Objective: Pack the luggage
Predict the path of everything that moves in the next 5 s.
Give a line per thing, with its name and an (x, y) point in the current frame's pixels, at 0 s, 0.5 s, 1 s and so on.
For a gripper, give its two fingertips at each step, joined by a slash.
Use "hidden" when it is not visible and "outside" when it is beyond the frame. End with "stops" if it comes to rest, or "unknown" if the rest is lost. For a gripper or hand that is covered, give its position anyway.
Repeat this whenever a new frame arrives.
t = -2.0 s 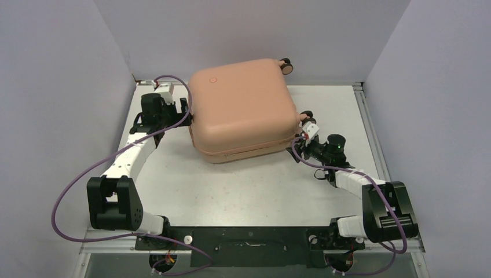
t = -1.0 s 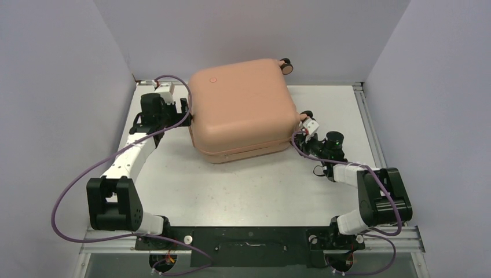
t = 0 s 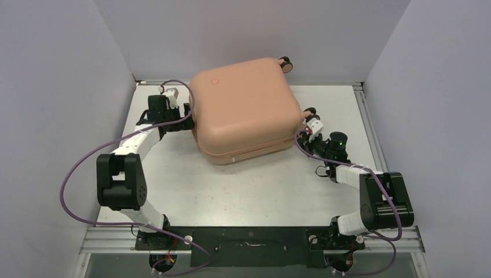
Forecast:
pink wheeled suitcase: (246, 111) (246, 111) (246, 111) (246, 111) (246, 111) (247, 111) (245, 107) (242, 111) (239, 117) stops
robot's left gripper: (174, 126)/(193, 124) (161, 133)/(180, 126) (174, 133)/(191, 126) (179, 131)/(195, 125) (193, 128)/(195, 128) (192, 129)/(193, 129) (191, 129)/(192, 129) (189, 128)/(191, 128) (181, 131)/(183, 132) stops
robot's right gripper: (299, 139)/(299, 139) (299, 139)/(299, 139) (300, 139)/(300, 138) (300, 139)/(300, 138) (300, 138)/(300, 138) (303, 136)/(303, 136) (302, 125)/(302, 125) (304, 122)/(305, 122) (301, 144)/(301, 144) (297, 137)/(297, 136) (296, 126)/(296, 125)

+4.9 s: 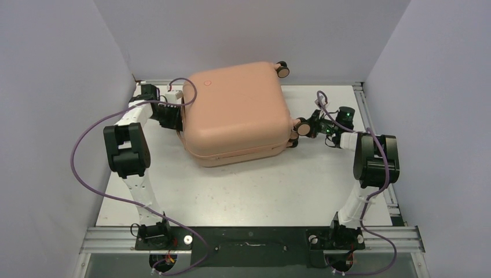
pink wheeled suitcase: (238, 114) (237, 112) (237, 112) (236, 112) (231, 118) (235, 126) (242, 125) (238, 125) (234, 124) stops
robot's left gripper: (180, 130)/(182, 130) (180, 129)/(182, 129) (180, 129)/(182, 129) (180, 129)/(182, 129) (177, 128)/(179, 129) (187, 116)/(189, 118) (193, 116)/(195, 117) (187, 117)/(189, 117) (165, 98)/(180, 102) (170, 92)/(184, 94) (188, 95)/(193, 91)
robot's right gripper: (296, 127)/(296, 127) (290, 113)/(291, 113) (283, 97)/(283, 96) (277, 90)/(277, 89) (278, 105)/(278, 104) (291, 123)/(291, 123) (300, 119)/(300, 119) (293, 113)/(293, 113) (292, 110)/(306, 109) (294, 99)/(307, 97) (287, 104)/(298, 102)

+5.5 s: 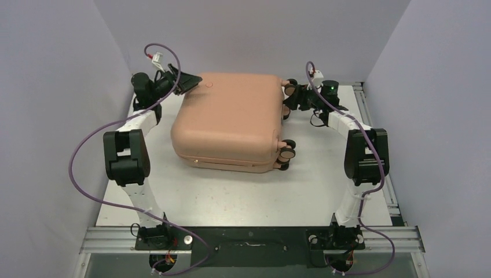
pink wheeled suitcase: (229, 122) (223, 120) (223, 120) (223, 120) (223, 120) (223, 119) (223, 116) (219, 117) (208, 122) (186, 130) (182, 130)
robot's left gripper: (198, 83)/(201, 79) (167, 70)/(176, 68) (167, 101)/(176, 95) (167, 104)/(176, 94) (171, 116)/(174, 114) (173, 113)/(177, 110) (175, 109)/(178, 105) (176, 108)/(180, 104) (213, 79)/(217, 78) (229, 88)/(232, 89) (194, 72)/(206, 73)
robot's right gripper: (284, 102)/(292, 100) (274, 103)/(282, 101) (276, 111)/(284, 108) (273, 113)/(280, 109) (273, 113)/(280, 109) (272, 113)/(278, 109) (270, 111)/(276, 107) (270, 109)/(276, 106) (268, 116)/(275, 110) (236, 148)/(239, 140) (260, 117)/(265, 106)

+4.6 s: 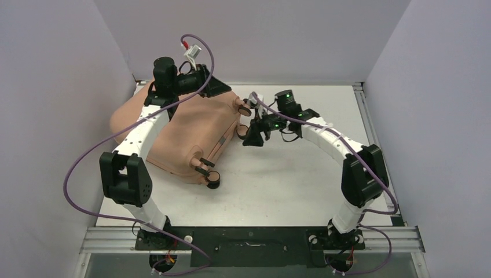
pink wheeled suitcase: (180, 131) (183, 130) (184, 128) (189, 126) (222, 125) (213, 122) (207, 120) (207, 120) (214, 116) (226, 110) (239, 106)
robot's left gripper: (226, 87)/(229, 88) (179, 72)/(194, 72) (161, 84)/(177, 81) (161, 93)/(177, 91) (165, 93)/(182, 93) (150, 100)/(169, 100) (132, 107)/(152, 104) (123, 119)/(128, 117) (147, 116)/(149, 116) (178, 92)/(182, 93) (193, 86)/(208, 90)
robot's right gripper: (244, 142)/(246, 134) (257, 113)/(262, 102) (237, 117)/(241, 107) (241, 114)/(245, 107) (283, 126)/(291, 121) (270, 127)/(277, 120) (269, 123)/(277, 115) (297, 74)/(311, 66) (290, 90)/(302, 86) (284, 106)/(292, 104) (299, 107)/(308, 106)

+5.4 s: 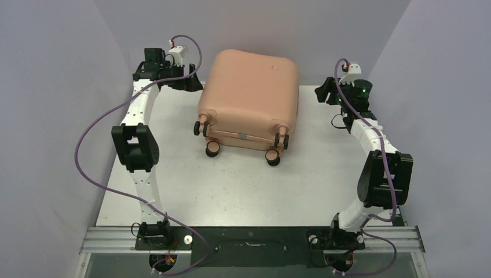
robot's left gripper: (188, 85)/(203, 88) (193, 90)/(207, 105) (177, 93)/(196, 105) (168, 90)/(187, 94) (177, 98)/(194, 98) (178, 121)/(196, 122) (188, 129)/(205, 133) (203, 131)/(218, 136) (215, 124)/(227, 132) (221, 114)/(228, 131) (236, 126)/(238, 148)
robot's right gripper: (317, 90)/(328, 89) (301, 143)/(310, 134) (288, 145)/(295, 135) (315, 108)/(327, 104) (298, 92)/(307, 91) (280, 87)/(288, 84) (317, 116)/(328, 112) (307, 150)/(313, 142) (299, 143)/(308, 135) (300, 132)/(306, 127) (302, 129)/(302, 129)

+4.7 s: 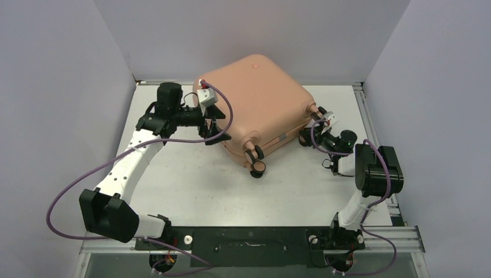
robot's left gripper: (226, 118)/(231, 136) (245, 130)/(245, 154) (268, 140)/(263, 163) (256, 138)/(245, 158) (256, 147)/(249, 157) (255, 148)/(248, 157) (258, 143)/(252, 152) (248, 146)/(243, 154) (210, 180)/(210, 180) (245, 129)/(248, 153) (263, 113)/(271, 135)
robot's right gripper: (301, 130)/(303, 128) (303, 129)/(303, 129) (304, 129)/(304, 128) (304, 129)/(304, 129) (305, 129)/(305, 128) (310, 125)/(310, 125) (312, 113)/(312, 113) (311, 119)/(311, 119) stops

